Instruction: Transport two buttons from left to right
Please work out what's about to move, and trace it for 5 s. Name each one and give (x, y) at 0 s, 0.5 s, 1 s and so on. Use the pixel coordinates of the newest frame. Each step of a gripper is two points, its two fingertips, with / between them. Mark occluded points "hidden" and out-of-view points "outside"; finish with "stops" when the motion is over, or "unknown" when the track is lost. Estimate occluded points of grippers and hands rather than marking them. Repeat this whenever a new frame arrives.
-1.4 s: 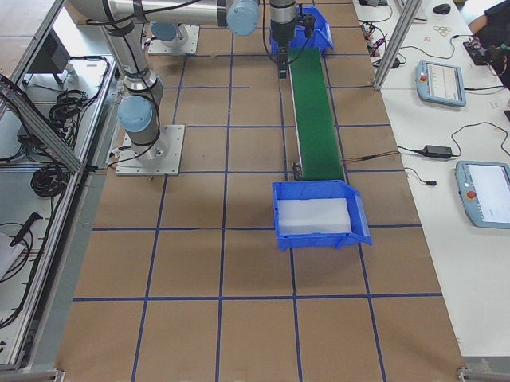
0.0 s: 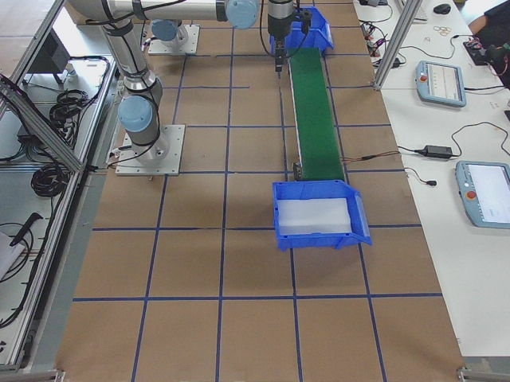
right gripper: outside outside outside outside outside outside outside outside (303, 20)/(303, 15) (308, 37)/(308, 32) (308, 46)/(307, 41)

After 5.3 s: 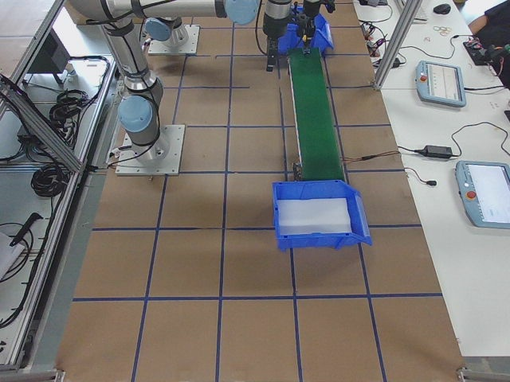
yellow push button: (307, 48) (307, 49) (307, 50) (307, 52) (307, 53) (308, 55) (308, 57) (308, 59) (308, 60) stops
right gripper: (307, 49)/(307, 45) (308, 44)/(307, 37) (308, 38)/(308, 30) outside outside outside outside (311, 20)/(310, 13) (309, 24)/(308, 17) stops

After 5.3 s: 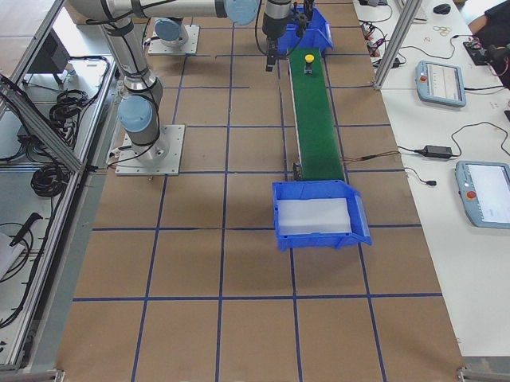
left gripper: (269, 71)/(272, 60) (275, 70)/(276, 59) (280, 69)/(281, 58) (285, 68)/(285, 57) (298, 75)/(293, 63) (307, 86)/(299, 73) (316, 98)/(303, 84) (324, 115)/(306, 104) (332, 132)/(308, 125) (334, 134)/(310, 130) (335, 136)/(311, 134)
right gripper: (308, 22)/(308, 17) (307, 30)/(307, 25) (306, 38)/(306, 33) (305, 47)/(305, 42) (305, 48)/(305, 41) outside outside outside outside outside outside

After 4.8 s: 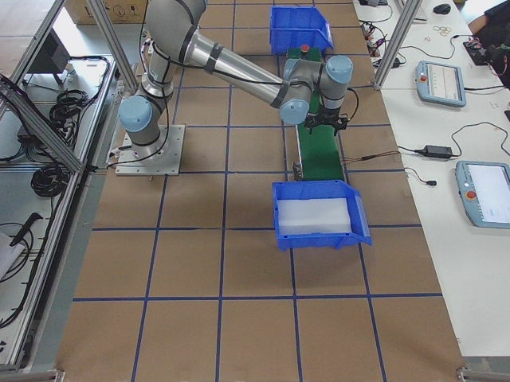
red push button: (304, 53) (305, 55) (305, 57) (305, 59) (306, 61) (306, 62) (307, 64) (307, 66) (307, 68) (308, 70) hidden

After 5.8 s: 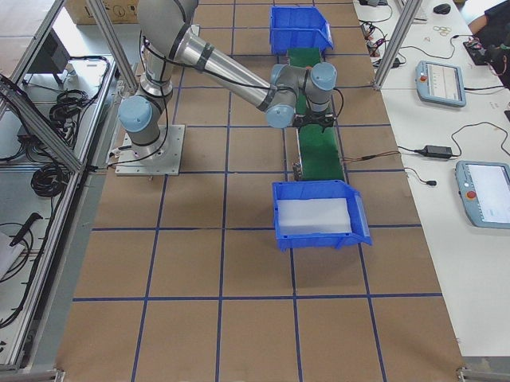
yellow push button: hidden hidden hidden hidden hidden hidden hidden hidden (316, 129) (318, 135) (322, 145)
left gripper: (324, 132)/(300, 132) (325, 133)/(301, 133) (326, 133)/(303, 133) (327, 134)/(304, 134) (326, 133)/(304, 133) (324, 133)/(306, 133) (322, 133)/(307, 133) (321, 133)/(309, 133) (321, 132)/(310, 132) (324, 138)/(312, 138) (328, 147)/(316, 147)

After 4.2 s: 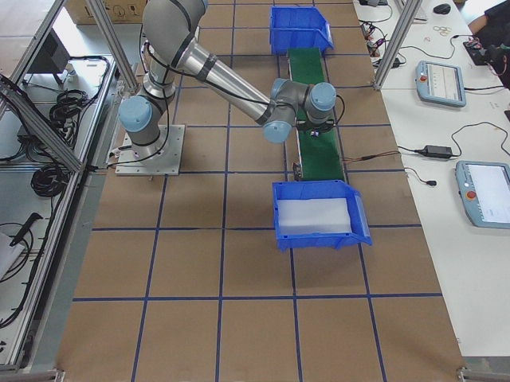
yellow push button: (316, 129) (319, 138) (323, 148) hidden hidden hidden hidden hidden hidden hidden hidden
left gripper: (321, 131)/(310, 131) (325, 141)/(314, 141) (329, 150)/(317, 150) (324, 186)/(312, 186) (322, 209)/(310, 209) (322, 219)/(310, 219) (321, 220)/(308, 220) (320, 221)/(307, 221) (321, 208)/(305, 208) (322, 180)/(304, 181) (324, 153)/(302, 154)

